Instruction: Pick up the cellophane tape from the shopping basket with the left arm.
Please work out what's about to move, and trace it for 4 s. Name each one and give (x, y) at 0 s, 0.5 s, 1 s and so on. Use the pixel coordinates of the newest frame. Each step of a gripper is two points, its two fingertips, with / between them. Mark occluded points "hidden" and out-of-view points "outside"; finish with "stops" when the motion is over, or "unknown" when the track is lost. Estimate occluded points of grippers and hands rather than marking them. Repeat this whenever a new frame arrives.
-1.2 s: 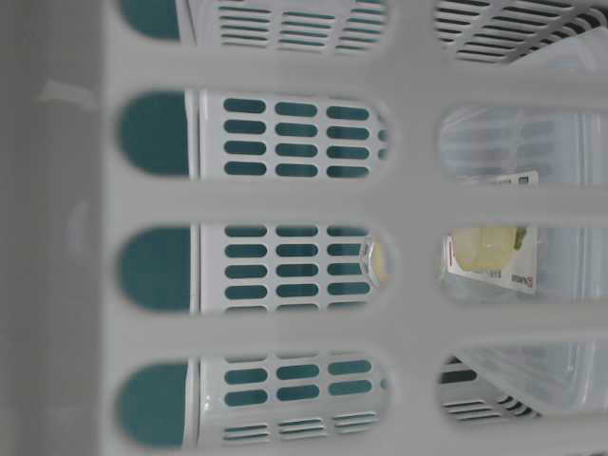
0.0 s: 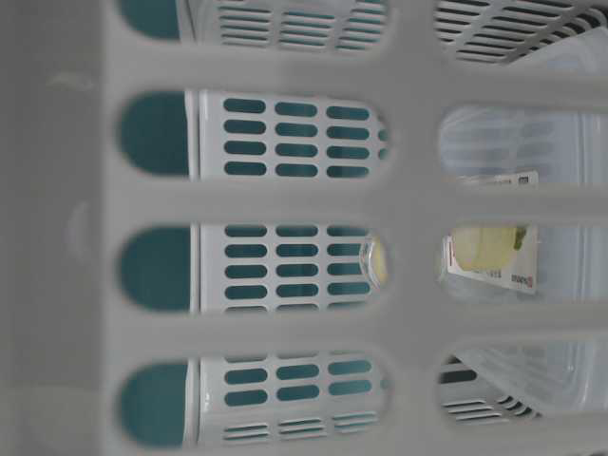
yellowish cellophane tape roll: (484, 237) (484, 237) (484, 237) (484, 237) (485, 238) (491, 238) (497, 239) (344, 237) (105, 234)
black robot gripper: outside outside (195, 230)/(188, 203) (292, 217)/(283, 190) (399, 241)/(384, 209) (458, 239)/(441, 202) (517, 237)/(499, 195) (380, 228)/(364, 193) (133, 216)/(123, 193)

